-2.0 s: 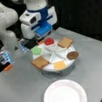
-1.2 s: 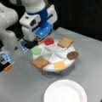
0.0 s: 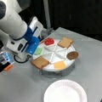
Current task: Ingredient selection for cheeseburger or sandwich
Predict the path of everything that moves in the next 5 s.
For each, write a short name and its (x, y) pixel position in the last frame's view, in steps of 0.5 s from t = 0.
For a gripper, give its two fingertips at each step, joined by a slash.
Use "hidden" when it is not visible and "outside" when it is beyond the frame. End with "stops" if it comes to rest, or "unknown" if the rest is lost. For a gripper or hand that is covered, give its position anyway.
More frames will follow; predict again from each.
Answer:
gripper: (32, 53)/(39, 40) (30, 56)/(37, 43) (30, 60)/(36, 46) (32, 62)/(37, 49) (32, 65)/(37, 52) (32, 68)/(37, 55) (34, 68)/(39, 56) (35, 68)/(40, 55) (36, 66)/(40, 54) (36, 66)/(40, 54) (37, 65)/(40, 55)

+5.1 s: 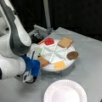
slice of bread: (40, 62) (41, 62) (40, 61) (38, 57) (41, 60) (47, 67) (53, 74) (56, 78) (59, 85) (61, 90) (62, 92)
gripper: (37, 64)/(39, 56) (38, 62)/(39, 59) (37, 61)/(38, 59) (33, 56)/(33, 55) (38, 56)/(38, 54) (45, 66)/(45, 64) (48, 73)/(49, 71) (53, 77)/(54, 75) (54, 85)/(55, 83) (59, 90)/(60, 88) (59, 92)/(60, 90)

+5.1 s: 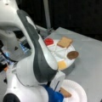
slice of bread: (62, 93) (62, 95) (65, 93) (66, 94) (66, 94) (66, 96) (66, 97) (67, 96) stops
gripper: (58, 92)/(59, 91) (59, 95)/(59, 93) (61, 93)/(62, 91) (62, 93)/(63, 92) (62, 94)/(63, 92) (62, 94)/(63, 93) (61, 97)/(63, 90) (59, 100)/(65, 87) outside/(65, 90) (53, 94)/(63, 79) (53, 74)/(63, 61)

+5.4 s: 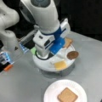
gripper: (51, 53)/(62, 43) (53, 46)/(63, 37) (52, 50)/(61, 42) (51, 52)/(60, 44) (51, 54)/(59, 46) (51, 55)/(59, 48) (51, 56)/(60, 49) (51, 56)/(60, 49) (51, 55)/(60, 48) (50, 54)/(59, 48) (51, 57)/(60, 50)

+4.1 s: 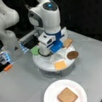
slice of bread: (65, 43) (65, 43) (65, 42) (65, 42) (61, 41) (57, 40) (55, 40) hidden hidden hidden (50, 41)
green lettuce leaf: (36, 51) (36, 51) (36, 51) (36, 51) (36, 54) (36, 57) (36, 58) (37, 59) (37, 60) (38, 61) (38, 62)
red tomato slice: hidden hidden hidden hidden (43, 44) (42, 45) (41, 46) (40, 47) (39, 47) (39, 48) (38, 49)
brown burger patty: (73, 55) (73, 55) (73, 55) (73, 55) (73, 52) (72, 49) (72, 48) (71, 47) (70, 46) (70, 46) (69, 45)
yellow cheese slice: (60, 65) (60, 65) (60, 65) (61, 65) (65, 63) (68, 61) (69, 60) (70, 59) (71, 59) (71, 58) (72, 57)
gripper: (51, 55)/(60, 48) (50, 55)/(59, 48) (51, 57)/(60, 50) (51, 57)/(59, 50) (52, 57)/(58, 49) (54, 58)/(57, 49) (55, 59)/(55, 50) (55, 58)/(54, 49) (55, 57)/(53, 48) (55, 58)/(53, 49) (56, 58)/(53, 49)

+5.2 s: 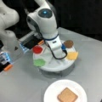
slice of bread: (50, 41) (49, 41) (47, 42) (47, 42) (46, 42) stops
green lettuce leaf: (39, 63) (40, 63) (41, 64) (42, 64) (43, 64) stops
red tomato slice: (37, 50) (37, 51) (36, 52) (36, 52) (36, 53) stops
brown burger patty: (68, 44) (68, 44) (66, 43) (65, 42) (65, 42) stops
yellow cheese slice: (72, 56) (72, 55) (73, 53) (72, 53) (72, 52) stops
gripper: (57, 58)/(52, 50) (58, 58)/(52, 50) (58, 57)/(53, 49) (57, 54)/(52, 46) (52, 47)/(50, 39) (47, 42)/(49, 33) (39, 47)/(43, 35) (38, 50)/(43, 36) (32, 55)/(38, 41) (29, 60)/(35, 46) (32, 64)/(37, 50)

